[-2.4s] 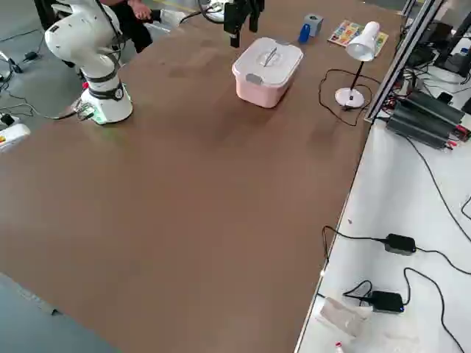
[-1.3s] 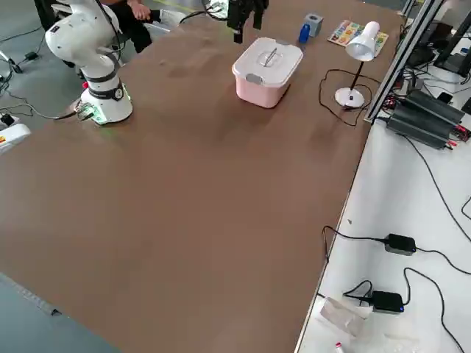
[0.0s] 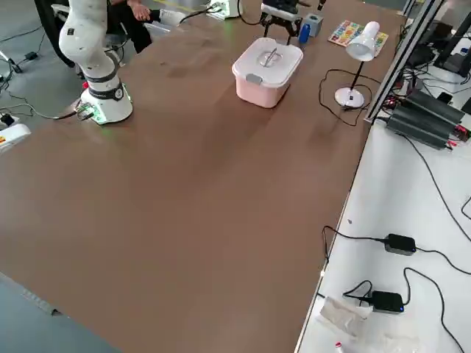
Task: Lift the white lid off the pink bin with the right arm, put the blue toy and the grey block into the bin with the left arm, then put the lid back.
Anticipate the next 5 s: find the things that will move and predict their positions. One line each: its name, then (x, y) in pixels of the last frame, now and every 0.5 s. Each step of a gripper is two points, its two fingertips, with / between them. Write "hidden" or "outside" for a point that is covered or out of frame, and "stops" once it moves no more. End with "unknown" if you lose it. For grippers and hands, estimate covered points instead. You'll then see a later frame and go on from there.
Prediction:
blue toy: (305, 33) (305, 33) (305, 33) (305, 33) (305, 33) (306, 26) (308, 18) (310, 10) (307, 13) (307, 14) hidden
left gripper: (265, 39)/(288, 46) (265, 49)/(286, 57) (265, 55)/(284, 63) (264, 55)/(282, 64) (264, 55)/(280, 64) (267, 56)/(278, 63) (270, 58)/(276, 61) (272, 59)/(274, 60) (273, 58)/(275, 59) (274, 55)/(276, 55) (274, 50)/(277, 50)
right gripper: (300, 4)/(319, 10) (296, 14)/(312, 19) (294, 22)/(308, 26) (297, 26)/(309, 30) (299, 31)/(309, 35) (301, 23)/(311, 26) (303, 16)/(313, 18) (305, 8)/(314, 10) (303, 11)/(312, 13) (302, 12)/(311, 14) (299, 12)/(307, 14)

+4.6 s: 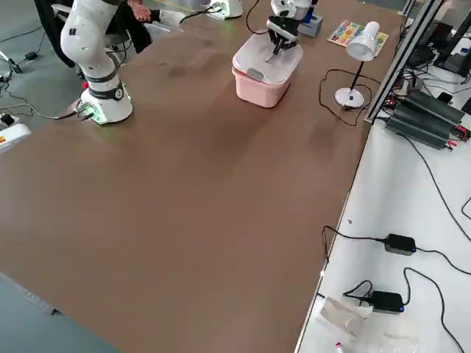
white lid with grey handle: (268, 57) (267, 52) (266, 47) (265, 52) (264, 64) (263, 71) (261, 73) (259, 75) stops
left gripper: (274, 54)/(276, 54) (274, 48)/(277, 49) (275, 43)/(278, 44) (275, 48)/(278, 49) (275, 59)/(278, 60) (274, 67)/(277, 68) (272, 69)/(275, 69) (270, 70)/(273, 71) stops
right gripper: (302, 12)/(311, 14) (298, 12)/(306, 15) (293, 13)/(301, 15) (285, 23)/(294, 26) (276, 41)/(285, 43) (273, 47)/(283, 50) (280, 38)/(292, 42) (287, 30)/(301, 34) (293, 24)/(310, 28) (300, 22)/(317, 27) (304, 22)/(319, 26)

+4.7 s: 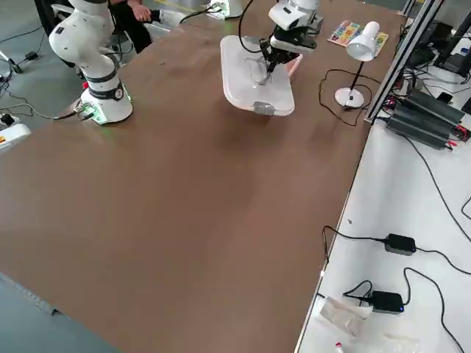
white lid with grey handle: (257, 76) (256, 76) (256, 76) (256, 76) (255, 76) (255, 76) (255, 76) (255, 76) (259, 72) (265, 66) (271, 62)
grey block: (313, 25) (312, 25) (313, 23) (317, 21) (305, 22) (283, 25) hidden hidden hidden hidden hidden
left gripper: (268, 71)/(271, 72) (267, 72)/(270, 73) (267, 72)/(270, 73) (267, 72)/(270, 73) (266, 72)/(269, 73) (266, 72)/(269, 73) (266, 72)/(269, 73) (266, 72)/(269, 73) (270, 68)/(273, 69) (276, 62)/(279, 63) (281, 57)/(284, 58)
right gripper: (303, 21)/(319, 26) (304, 22)/(318, 26) (306, 21)/(319, 25) (310, 18)/(323, 22) (298, 19)/(312, 23) (277, 22)/(290, 27) (269, 24)/(284, 29) (271, 25)/(288, 30) outside outside outside

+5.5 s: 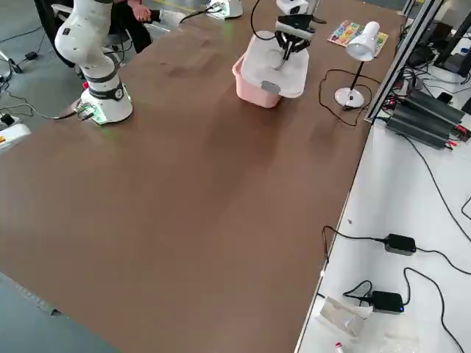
left gripper: (284, 60)/(287, 60) (284, 56)/(287, 57) (282, 54)/(285, 54) (276, 54)/(279, 54) (273, 55)/(275, 56) (271, 56)/(273, 57) stops

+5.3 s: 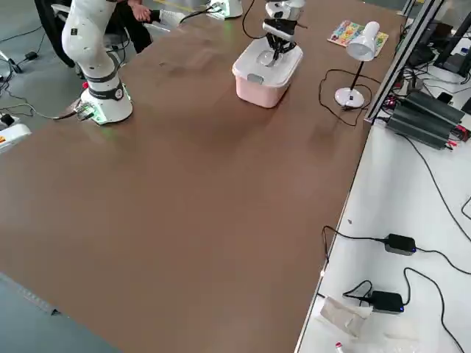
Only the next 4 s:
left gripper: (274, 59)/(276, 60) (272, 58)/(278, 61) (269, 56)/(281, 62) (269, 61)/(285, 66) (269, 69)/(290, 72) (255, 65)/(276, 63) (236, 58)/(259, 51) (218, 51)/(241, 38) (220, 55)/(244, 42)

